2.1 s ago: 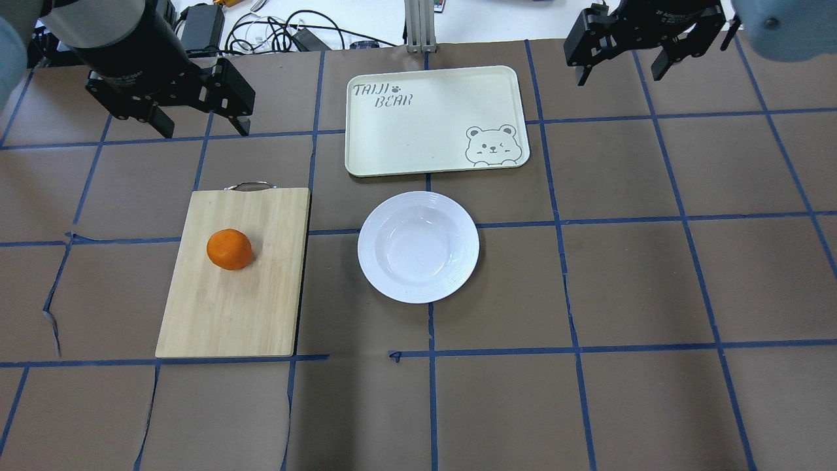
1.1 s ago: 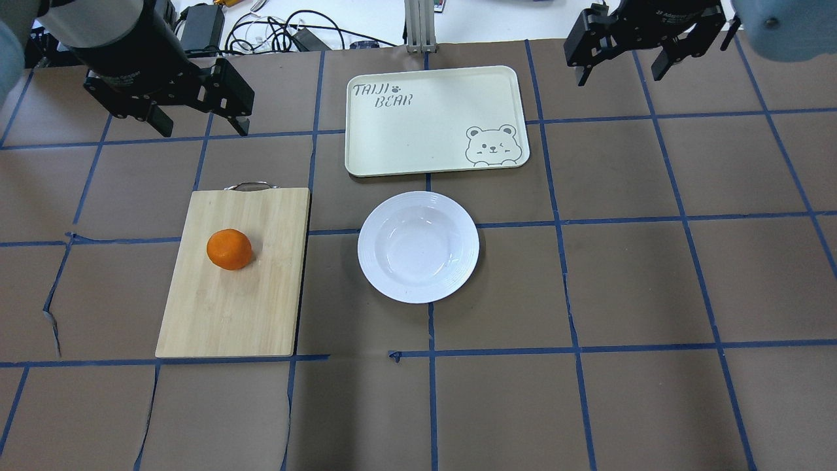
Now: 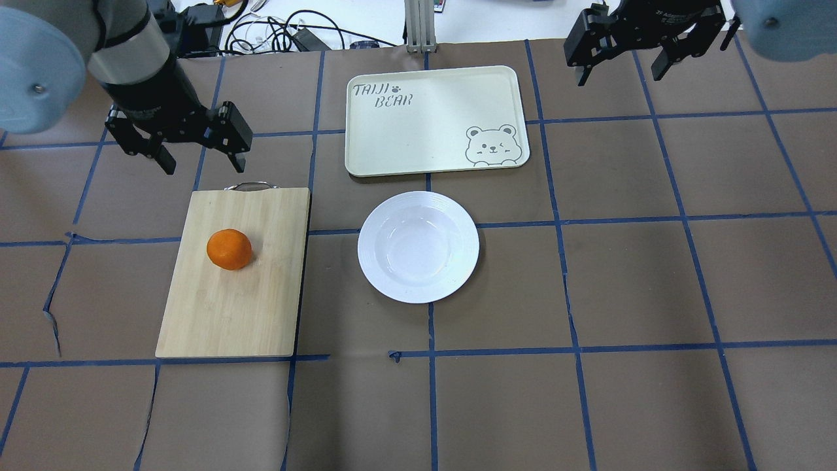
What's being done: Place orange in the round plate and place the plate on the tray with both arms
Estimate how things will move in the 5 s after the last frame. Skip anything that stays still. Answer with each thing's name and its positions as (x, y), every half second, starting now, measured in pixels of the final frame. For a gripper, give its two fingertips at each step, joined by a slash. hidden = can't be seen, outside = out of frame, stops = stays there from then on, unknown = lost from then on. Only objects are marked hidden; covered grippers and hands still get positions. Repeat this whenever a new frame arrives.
orange: (229, 249) (229, 249) (229, 249) (230, 245) (274, 233) (350, 218) (403, 224) (411, 232) stops
robot's left gripper: (174, 171)/(238, 168) (183, 213)/(238, 210) (200, 245)/(248, 243) (203, 253)/(250, 251) (232, 222)/(268, 220) (320, 214)/(357, 205) (391, 232)/(425, 220) (386, 238)/(432, 223) (327, 183)/(378, 165) (261, 142)/(324, 125) (239, 136)/(307, 120)
robot's right gripper: (582, 80)/(652, 75) (582, 80)/(652, 75) (582, 80)/(652, 76) (582, 80)/(652, 76) (583, 80)/(652, 75) (582, 76)/(651, 70) (586, 72)/(654, 68) (567, 72)/(633, 69) (532, 102)/(590, 108) (479, 162)/(524, 174) (456, 207)/(495, 219)

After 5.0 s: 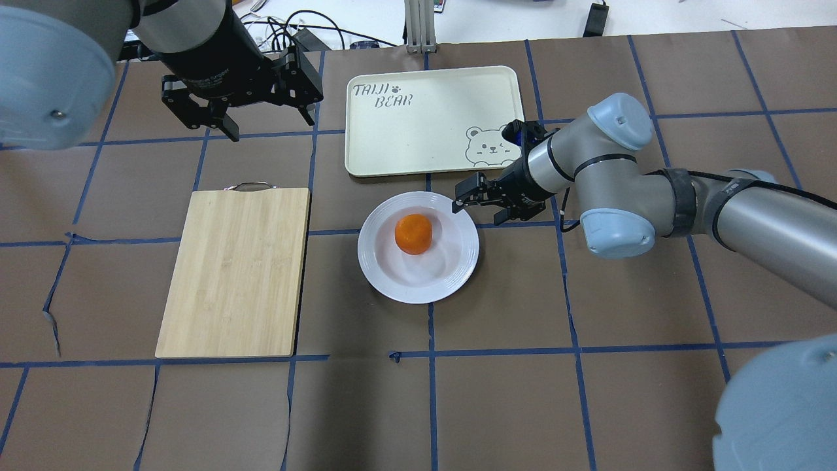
orange: (413, 233) (413, 233) (411, 226) (409, 218) (407, 209) (411, 152) (417, 97) (425, 88) (416, 103) stops
white round plate: (418, 246) (418, 246) (417, 240) (414, 233) (412, 226) (413, 168) (422, 109) (434, 95) (436, 100) stops
robot's left gripper: (239, 136)/(307, 120) (219, 146)/(290, 130) (199, 147)/(271, 134) (195, 150)/(267, 138) (196, 158)/(268, 147) (196, 168)/(268, 156) stops
robot's right gripper: (456, 207)/(495, 219) (446, 228)/(482, 241) (440, 236)/(474, 249) (449, 243)/(456, 245) (448, 228)/(451, 229) (449, 172)/(452, 173) (455, 112)/(457, 113) (471, 103)/(474, 105) (476, 93)/(493, 104) (532, 67)/(570, 80) (582, 59)/(634, 60)

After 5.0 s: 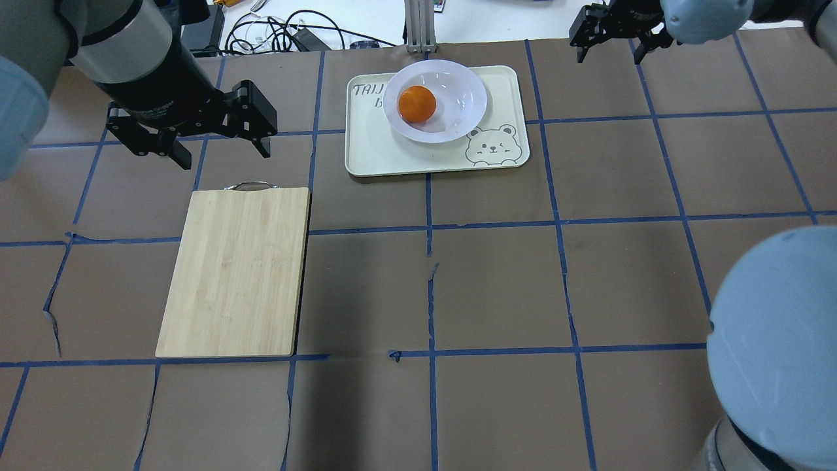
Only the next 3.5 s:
robot's right gripper: (582, 59)/(634, 60) (598, 57)/(665, 53) (588, 66)/(658, 60) (587, 57)/(659, 52) stops

